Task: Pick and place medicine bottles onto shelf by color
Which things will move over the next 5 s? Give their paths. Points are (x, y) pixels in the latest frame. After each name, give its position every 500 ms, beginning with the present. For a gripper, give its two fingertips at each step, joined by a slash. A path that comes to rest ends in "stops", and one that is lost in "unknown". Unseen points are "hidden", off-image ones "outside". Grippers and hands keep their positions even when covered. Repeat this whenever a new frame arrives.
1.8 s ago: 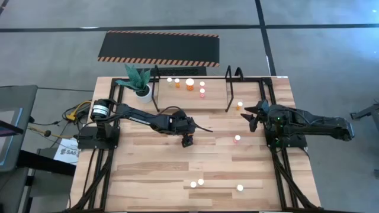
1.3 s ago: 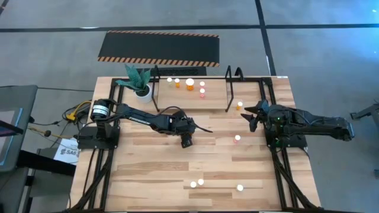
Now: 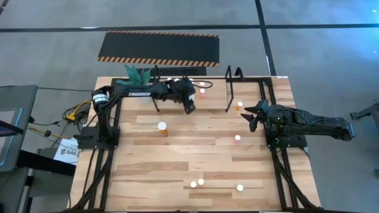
robot's left gripper: (189, 96)/(192, 102) (189, 91)/(193, 96) (188, 90)/(192, 95) (188, 90)/(192, 95) (187, 90)/(191, 95) (188, 89)/(192, 95) stops

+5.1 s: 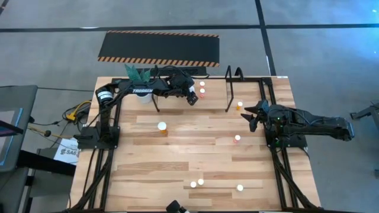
robot's left gripper: (189, 88)/(194, 94) (189, 87)/(194, 94) (194, 106)/(198, 115) (195, 143)/(197, 154) (193, 167)/(193, 178) (192, 175)/(193, 187) (194, 177)/(196, 188) (195, 176)/(196, 187) (194, 178)/(195, 189) stops

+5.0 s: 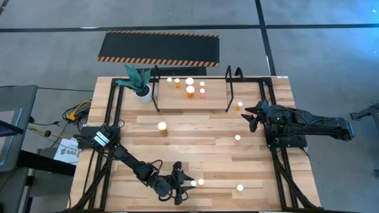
small green medicine bottle: (193, 184) (194, 184) (194, 176) (192, 141) (183, 112) (175, 100) (170, 99) (172, 101) (173, 103) (174, 103) hidden
robot's left gripper: (195, 180)/(195, 187) (195, 181)/(195, 186) (196, 174)/(196, 179) (193, 140)/(195, 144) (182, 104)/(185, 107) (170, 97)/(174, 98) (168, 96)/(172, 97) (171, 100)/(175, 100) (172, 100)/(176, 101) (172, 101)/(176, 102) (174, 97)/(181, 99)

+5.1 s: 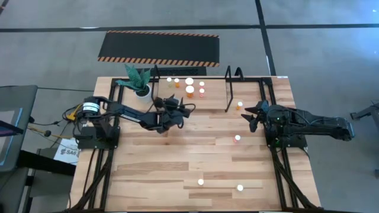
robot's left gripper: (175, 95)/(182, 98) (182, 94)/(186, 101) (174, 102)/(174, 110) (176, 98)/(176, 107) (173, 97)/(173, 108) (173, 97)/(173, 108) (173, 98)/(173, 105) (174, 100)/(174, 104) (169, 94)/(170, 98) (168, 92)/(170, 95) (169, 91)/(172, 94)

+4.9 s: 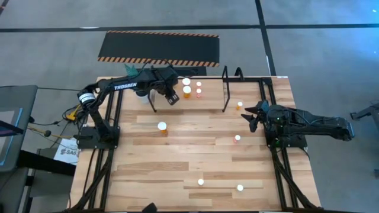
robot's left gripper: (170, 91)/(172, 94) (168, 92)/(170, 95) (164, 92)/(165, 96) (165, 91)/(165, 95) (165, 91)/(165, 95) (164, 91)/(164, 95) (163, 91)/(163, 94) (162, 91)/(162, 95) (164, 90)/(164, 95) stops

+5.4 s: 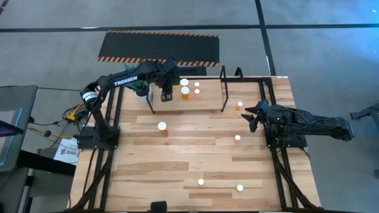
robot's left gripper: (170, 85)/(170, 91) (183, 110)/(183, 117) (203, 150)/(201, 159) (205, 175)/(203, 183) (204, 183)/(202, 193) (205, 177)/(204, 189) (201, 175)/(201, 186) (201, 179)/(201, 184) (203, 178)/(202, 182) (202, 147)/(203, 151) (188, 128)/(189, 131)

